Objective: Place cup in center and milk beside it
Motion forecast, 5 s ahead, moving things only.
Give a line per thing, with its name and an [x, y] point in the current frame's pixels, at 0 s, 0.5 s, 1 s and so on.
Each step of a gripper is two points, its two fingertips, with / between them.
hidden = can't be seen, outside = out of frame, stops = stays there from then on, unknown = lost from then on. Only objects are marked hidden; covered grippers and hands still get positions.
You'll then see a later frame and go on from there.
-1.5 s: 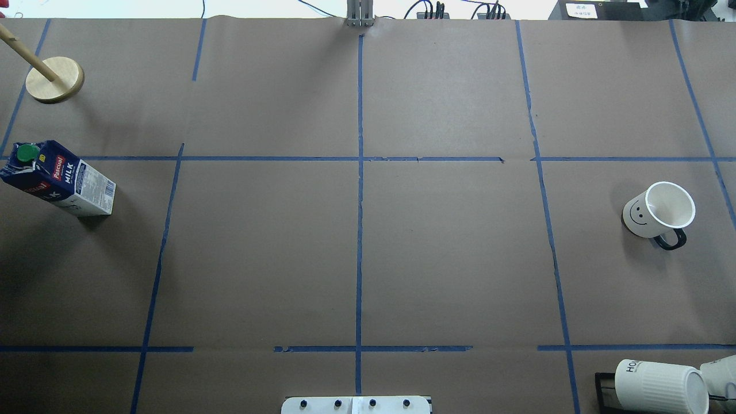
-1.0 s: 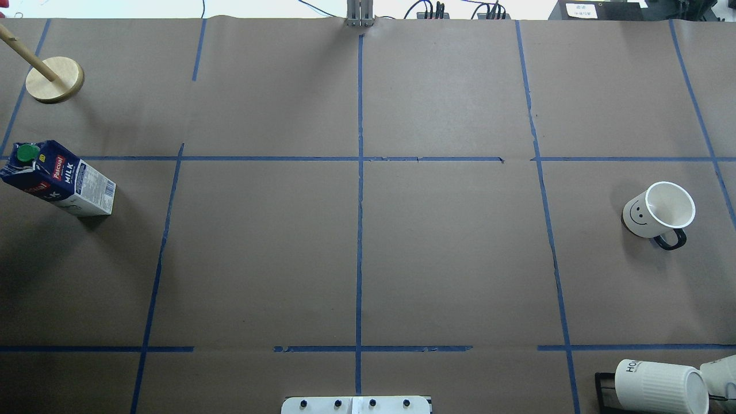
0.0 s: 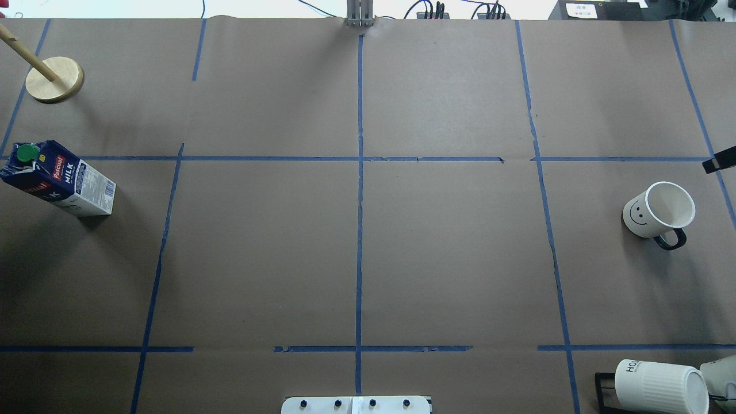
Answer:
white mug with black handle: [659, 212] [659, 212] [659, 212] [658, 212] [651, 206] [617, 191] [528, 179] [439, 168] [381, 167] [377, 176] [378, 176]
robot's right gripper: [706, 169]/outside [682, 180]/[719, 169] [661, 201]/[697, 191] [658, 213]/[691, 203] [666, 210]/[669, 209] [636, 176]/[638, 176] [537, 138]/[539, 138] [428, 151]/[430, 151] [402, 174]/[404, 174] [389, 180]/[398, 182] [387, 147]/[428, 158]

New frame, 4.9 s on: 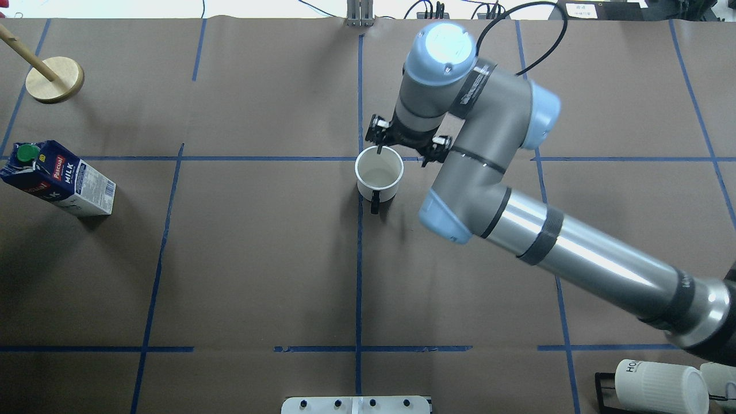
blue milk carton with green cap: [60, 179] [60, 179] [60, 179] [60, 179] [60, 179] [60, 179] [60, 179] [59, 180] [66, 173] [128, 152] [219, 146]
robot's left gripper: outside outside outside outside outside outside/[8, 131] outside/[45, 150] [8, 163]/[55, 164] [31, 161]/[55, 162] [80, 120]/[102, 121] [220, 127]/[243, 127]
robot's right gripper: [383, 154]/[420, 164] [460, 112]/[507, 118] [592, 95]/[638, 92] [721, 145]/outside outside outside stops

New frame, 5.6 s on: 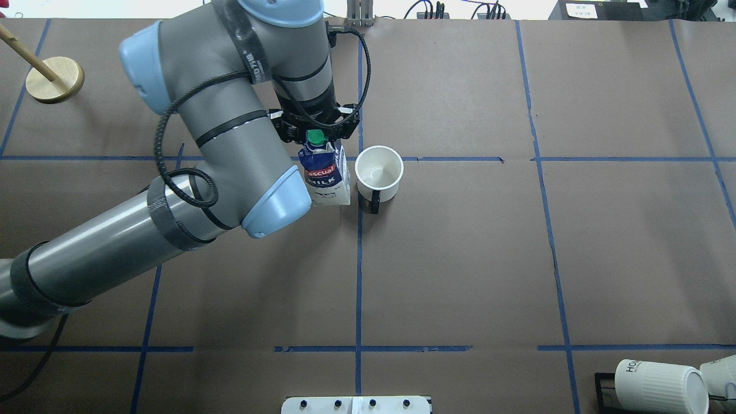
robot's left gripper: [308, 148]/[330, 147] [318, 152]/[339, 151] [306, 145]/[348, 144] [274, 114]/[325, 117] [128, 103]/[177, 116] outside outside outside outside stops

